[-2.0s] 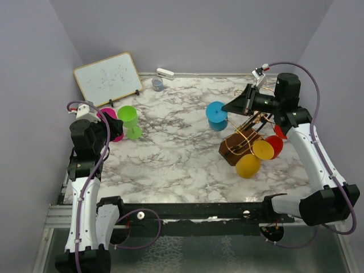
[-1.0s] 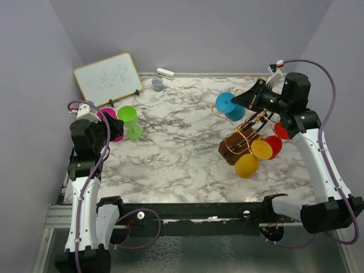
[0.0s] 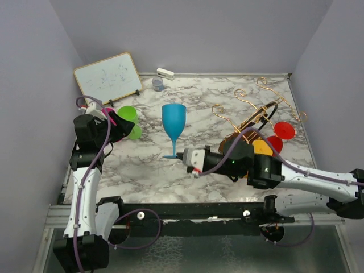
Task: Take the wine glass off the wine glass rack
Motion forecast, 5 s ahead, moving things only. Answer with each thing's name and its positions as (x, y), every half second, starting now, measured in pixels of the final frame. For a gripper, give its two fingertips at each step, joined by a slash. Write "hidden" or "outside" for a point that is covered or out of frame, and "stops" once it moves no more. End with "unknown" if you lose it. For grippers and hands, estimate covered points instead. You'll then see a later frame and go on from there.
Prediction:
blue plastic wine glass: (173, 125) (176, 153) (170, 156) (164, 158) (159, 146) (154, 115) (154, 109) (153, 113) (151, 118) stops
robot's left gripper: (125, 127)/(133, 123) (140, 132)/(147, 128) (147, 143)/(154, 140) (150, 150)/(155, 149) (149, 145)/(149, 145) (137, 109)/(137, 109) (141, 105)/(141, 105) (141, 104)/(141, 104) (141, 109)/(143, 109) (137, 106)/(142, 106) (120, 103)/(130, 102)
robot's right gripper: (177, 154)/(177, 153) (187, 177)/(187, 177) (182, 178)/(181, 178) (179, 179)/(178, 179) (183, 180)/(178, 175) (190, 183)/(184, 177) (188, 183)/(183, 177) (188, 183)/(183, 177) (188, 183)/(183, 177) (188, 183)/(183, 177) (162, 134)/(165, 124)

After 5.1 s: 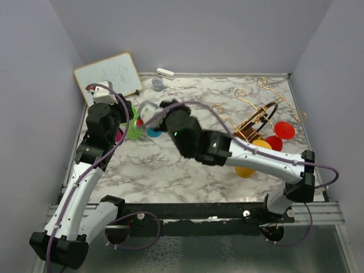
robot's left gripper: (119, 103)/(129, 101) (121, 103)/(131, 101) (126, 104)/(135, 102) (128, 104)/(137, 103) (131, 105)/(140, 103) (132, 105)/(141, 104) (134, 106)/(143, 104) (142, 109)/(150, 108) (142, 109)/(150, 108) (147, 113)/(154, 111) (150, 115)/(157, 113)
robot's right gripper: (168, 110)/(173, 101) (259, 63)/(260, 63) (261, 86)/(269, 88) (261, 71)/(269, 75) (262, 47)/(271, 52) (297, 88)/(303, 94) (290, 108)/(296, 115) (292, 71)/(299, 76) (305, 89)/(310, 99) (302, 111)/(307, 124) (299, 113)/(305, 127)

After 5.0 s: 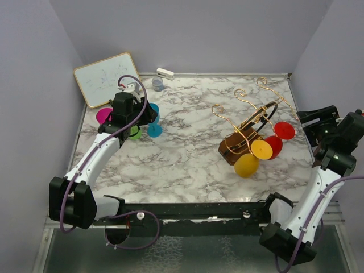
red plastic wine glass: (277, 140) (277, 143) (277, 140) (277, 141) (277, 141) (278, 141) (280, 139) (286, 142) (287, 144) (283, 142) (283, 141)
robot's right gripper: (299, 113)/(305, 127) (286, 128)/(293, 140) (291, 123)/(298, 134) (291, 125)/(297, 136) (286, 133)/(292, 143) (288, 133)/(291, 139) (289, 135)/(290, 136) (292, 134)/(293, 135) (293, 135)/(293, 136) (288, 135)/(288, 136) (289, 131)/(289, 132)

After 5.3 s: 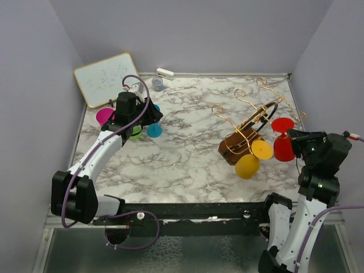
red plastic wine glass: (283, 140) (284, 141) (283, 145) (280, 144) (278, 136) (279, 124) (285, 104) (291, 77) (258, 64) (192, 85) (191, 119)
robot's left gripper: (156, 116)/(162, 114) (156, 116)/(163, 114) (156, 116)/(163, 115) (157, 117)/(163, 115) (157, 117)/(163, 115) (157, 117)/(163, 115) (157, 117)/(163, 115) (157, 117)/(163, 115) (156, 115)/(162, 114) (150, 94)/(157, 93) (142, 106)/(149, 104)
robot's right gripper: (290, 130)/(290, 130) (295, 134)/(295, 135) (294, 139)/(294, 140) (288, 140)/(288, 140) (289, 131)/(289, 132) (290, 117)/(290, 118) (295, 99)/(295, 100) (302, 75)/(302, 75) (270, 63)/(271, 63) (204, 90)/(204, 89) (195, 132)/(196, 131)

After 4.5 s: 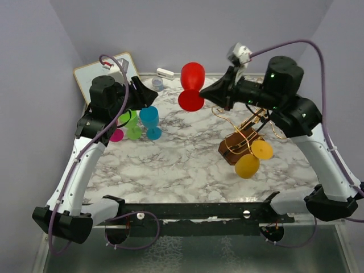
red plastic wine glass: (192, 85) (191, 119) (191, 136) (191, 132) (192, 130) (191, 127) (191, 151) (179, 190) (170, 201) (171, 203) (172, 204)
robot's left gripper: (150, 94)/(157, 93) (142, 106)/(149, 105) (145, 116)/(152, 115) (152, 128)/(158, 128) (161, 142)/(164, 148) (165, 139)/(167, 148) (168, 135)/(169, 143) (169, 139)/(170, 146) (154, 133)/(161, 135) (136, 132)/(146, 134) (133, 132)/(143, 134)
robot's right gripper: (200, 93)/(201, 92) (195, 133)/(195, 132) (188, 146)/(188, 145) (188, 141)/(188, 140) (188, 138)/(189, 137) (189, 133)/(190, 132) (188, 133)/(188, 132) (186, 134)/(186, 133) (183, 175)/(186, 160) (184, 192)/(185, 178) (182, 198)/(182, 185)

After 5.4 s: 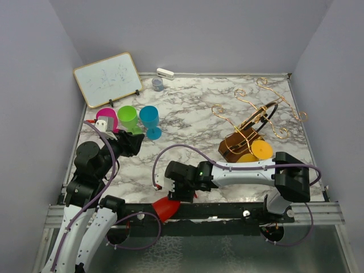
red plastic wine glass: (172, 205) (172, 199) (171, 178) (173, 146) (180, 145) (176, 146) (168, 148) (142, 143) (134, 140) (128, 138) (129, 139)
robot's left gripper: (133, 132)/(143, 134) (133, 132)/(143, 134) (131, 127)/(142, 127) (140, 106)/(150, 109) (155, 135)/(162, 135) (157, 140)/(164, 139) (157, 143)/(157, 143) (130, 141)/(130, 141) (116, 143)/(116, 143) (115, 137)/(117, 136) (109, 127)/(115, 125)
robot's right gripper: (182, 200)/(182, 189) (185, 199)/(185, 196) (184, 185)/(185, 183) (181, 155)/(182, 153) (188, 152)/(190, 150) (184, 154)/(186, 152) (179, 159)/(182, 153) (183, 169)/(188, 162) (185, 171)/(189, 164) stops

